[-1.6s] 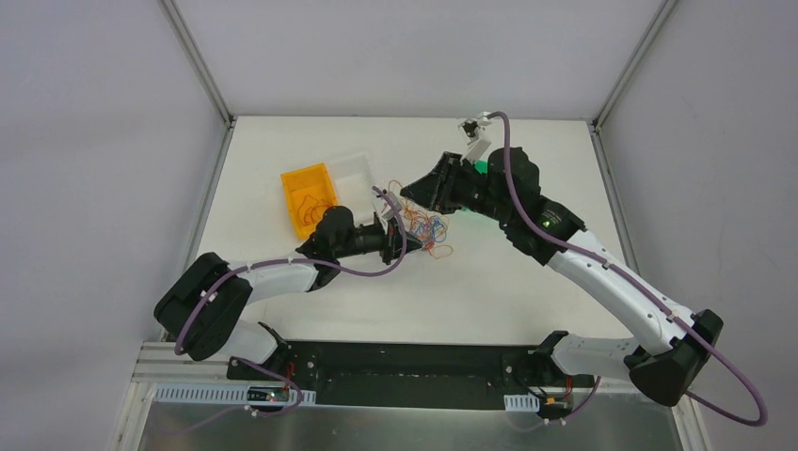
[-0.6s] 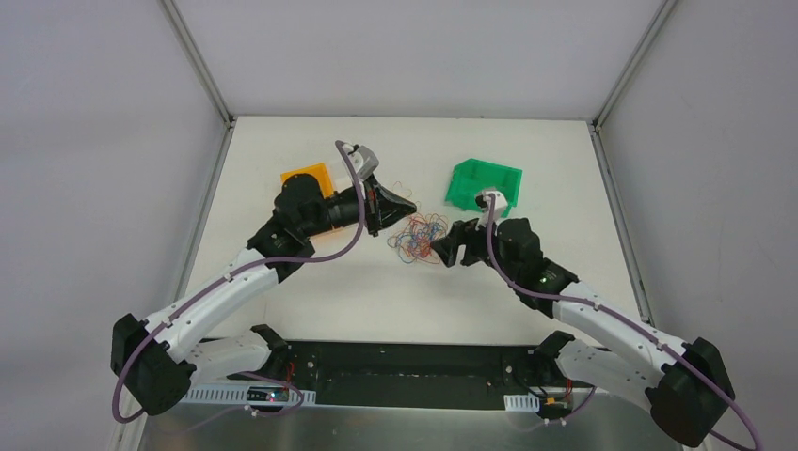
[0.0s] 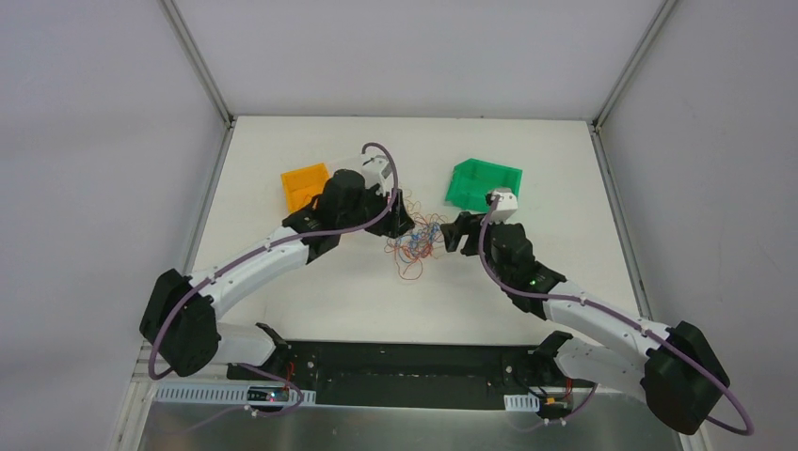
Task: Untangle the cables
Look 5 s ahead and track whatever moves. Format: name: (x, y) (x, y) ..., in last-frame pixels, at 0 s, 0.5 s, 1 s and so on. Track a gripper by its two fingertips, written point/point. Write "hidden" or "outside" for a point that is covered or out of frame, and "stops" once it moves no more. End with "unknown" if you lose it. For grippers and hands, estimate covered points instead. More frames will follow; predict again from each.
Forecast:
long red-orange cable: (414, 245) (416, 245) (416, 244) (415, 243) (402, 238) (382, 231) (379, 230) (402, 244) (403, 255) stops
thin yellow cable: (413, 217) (409, 211) (407, 208) (408, 211) (407, 212) (414, 212) (433, 218) (456, 223) (460, 225) stops
tangled bundle of blue, red and yellow cables: (418, 242) (421, 240) (423, 239) (421, 238) (416, 239) (428, 239) (453, 238) (467, 242) stops
robot's left gripper: (397, 218)/(414, 223) (398, 259)/(420, 268) (399, 256)/(416, 264) (409, 268)/(409, 268) (370, 230)/(370, 230) (305, 204)/(306, 204) (196, 202)/(197, 201) (287, 212)/(289, 212) (361, 237)/(392, 253) (417, 233)/(433, 262) (431, 238)/(439, 263)
robot's right gripper: (442, 225)/(467, 223) (446, 222)/(471, 221) (449, 220)/(474, 220) (450, 219)/(475, 220) (434, 226)/(461, 226) (423, 231)/(439, 234) (493, 220)/(495, 222) (494, 224)/(498, 227) (475, 226)/(479, 228) stops

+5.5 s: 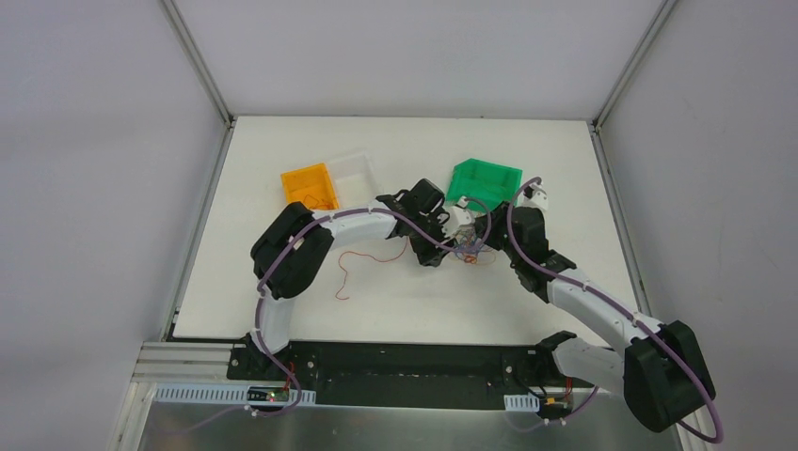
long red-orange cable: (404, 258) (405, 257) (402, 253) (400, 255) (398, 259) (398, 259) (397, 256) (380, 253) (374, 254) stops
thin yellow cable: (463, 229) (464, 232) (456, 230) (454, 230) (454, 232) (452, 230) (450, 225) (449, 221) (450, 226) (441, 234) hidden
tangled bundle of blue, red and yellow cables: (471, 247) (474, 249) (461, 247) (452, 248) (446, 249) (444, 247) (451, 242) (454, 239) (456, 246) (448, 247) (463, 246)
robot's left gripper: (434, 247)/(440, 264) (437, 253)/(437, 254) (434, 224)/(434, 224) (421, 239)/(421, 239) (408, 256)/(408, 256) (412, 252)/(412, 252) (405, 248)/(405, 248) (374, 229)/(374, 229) (372, 234)/(372, 234) (378, 236)/(378, 236) (368, 230)/(369, 231)
robot's right gripper: (475, 219)/(481, 223) (481, 210)/(500, 223) (499, 219)/(511, 236) (477, 239)/(486, 254) (477, 251)/(492, 267) (457, 250)/(469, 267) (484, 244)/(484, 244) (554, 247)/(554, 247) (511, 236)/(530, 251) (444, 248)/(465, 248) (452, 240)/(471, 240)

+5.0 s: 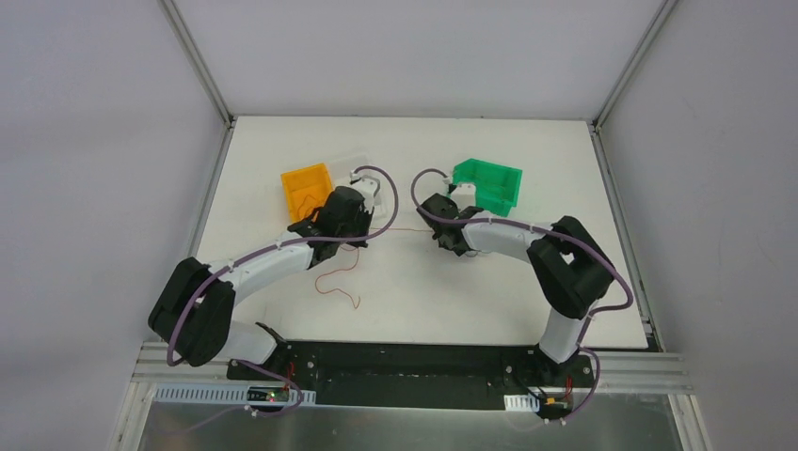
long red-orange cable: (373, 253) (379, 242) (360, 249) (342, 258) (332, 267) (348, 259) (364, 251) (377, 245) (373, 246) (376, 253) (375, 253)
tangled bundle of blue, red and yellow cables: (464, 245) (534, 249) (528, 248) stops
robot's left gripper: (366, 229)/(366, 229) (326, 220)/(326, 220) (283, 212)/(284, 212) (268, 224)/(268, 224) (302, 230)/(302, 230) (367, 215)/(367, 215) (365, 158)/(365, 158) (359, 212)/(359, 212) (361, 216)/(361, 216) (365, 213)/(365, 213) (366, 207)/(366, 207)
robot's right gripper: (457, 239)/(476, 240) (530, 241)/(546, 255) (541, 244)/(552, 260) (550, 256)/(555, 270) (476, 233)/(504, 249) (440, 233)/(469, 239) (457, 230)/(485, 235) (445, 236)/(472, 239) (424, 239)/(448, 234) (395, 229)/(418, 216) (359, 257)/(377, 234)

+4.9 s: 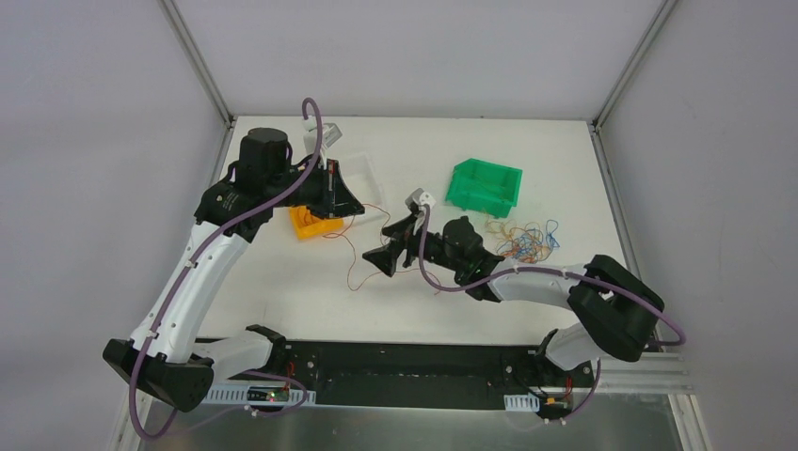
long red-orange cable: (377, 254) (364, 245) (364, 244) (365, 240) (348, 215) (326, 183) (308, 153) (325, 158) (325, 168) (315, 189) (313, 200)
robot's left gripper: (366, 207)/(366, 207) (364, 199)/(364, 199) (337, 187)/(337, 187) (328, 212)/(329, 212) (280, 204)/(281, 204) (249, 173)/(249, 172) (270, 151)/(270, 151) (294, 162)/(294, 162) (294, 167)/(295, 167) (287, 185)/(287, 185) (281, 188)/(292, 185)
robot's right gripper: (363, 253)/(381, 231) (328, 254)/(354, 233) (365, 247)/(365, 247) (382, 228)/(382, 228) (317, 189)/(317, 189) (281, 149)/(281, 149) (325, 128)/(325, 128) (348, 140)/(348, 140) (346, 135)/(346, 135) (305, 161)/(305, 161) (318, 185)/(318, 185)

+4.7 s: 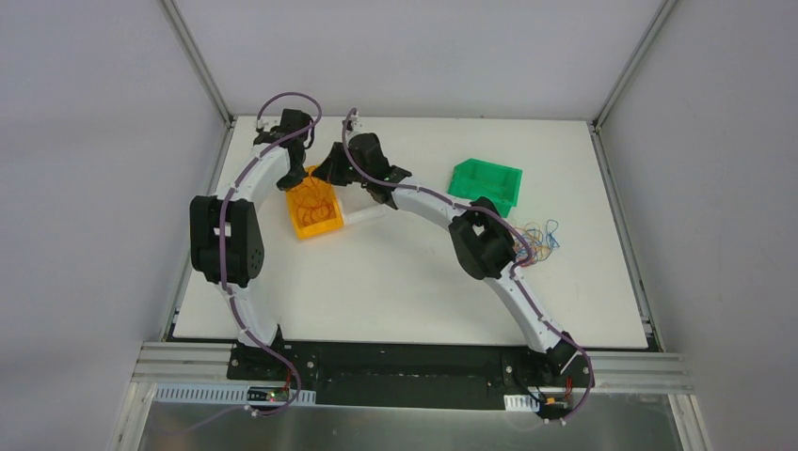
thin yellow cable: hidden (503, 232) hidden hidden (503, 232) (503, 232) hidden (503, 232) (493, 231) (449, 229) (401, 265)
tangled bundle of blue, red and yellow cables: (529, 245) (529, 245) (529, 245) (529, 245) (529, 245) (529, 245) (529, 245) (526, 247) (511, 251) (453, 258) (434, 262)
robot's left gripper: (286, 187)/(286, 187) (276, 184)/(295, 178) (274, 179)/(298, 170) (289, 201)/(316, 189) (307, 208)/(330, 197) (316, 208)/(323, 205) (315, 197)/(316, 197) (304, 193)/(328, 182) (316, 199)/(347, 188) (348, 234)/(373, 231) (381, 237)/(404, 237)
robot's right gripper: (314, 173)/(314, 173) (315, 189)/(315, 189) (310, 182)/(322, 183) (317, 165)/(339, 168) (351, 144)/(373, 149) (387, 167)/(408, 171) (429, 201)/(450, 203) (511, 228)/(537, 243) (518, 253)/(523, 257) (453, 262)/(455, 263) (452, 258)/(474, 266)

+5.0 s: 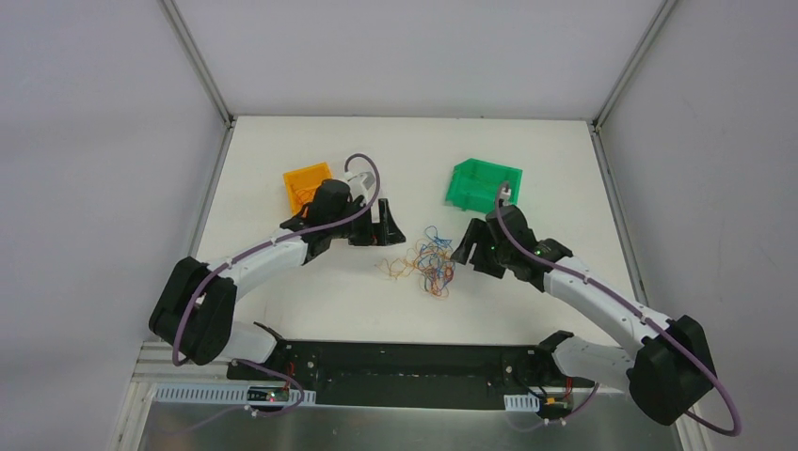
thin yellow cable: (400, 265) (403, 267) (404, 267) (369, 235) (333, 231) (329, 235) (327, 237) (326, 240) (327, 240) (345, 232) (282, 242)
tangled bundle of blue, red and yellow cables: (434, 262) (435, 263) (455, 256) (487, 249) (480, 254) (475, 257) (471, 259) (468, 261) (464, 262) (464, 259) (481, 258)
robot's left gripper: (381, 237)/(404, 237) (375, 260)/(403, 267) (385, 273)/(385, 273) (343, 231)/(343, 231) (281, 213)/(282, 213) (296, 213)/(296, 213) (313, 222)/(313, 222) (305, 222)/(305, 222) (293, 218)/(293, 218) (264, 218)/(264, 218) (252, 218)/(253, 218)
robot's right gripper: (452, 258)/(474, 266) (431, 272)/(455, 274) (458, 270)/(458, 270) (513, 257)/(513, 257) (521, 262)/(521, 262) (491, 258)/(510, 268) (449, 251)/(473, 251) (379, 271)/(398, 252) (396, 266)/(396, 266) (443, 248)/(443, 248) (461, 250)/(463, 251)

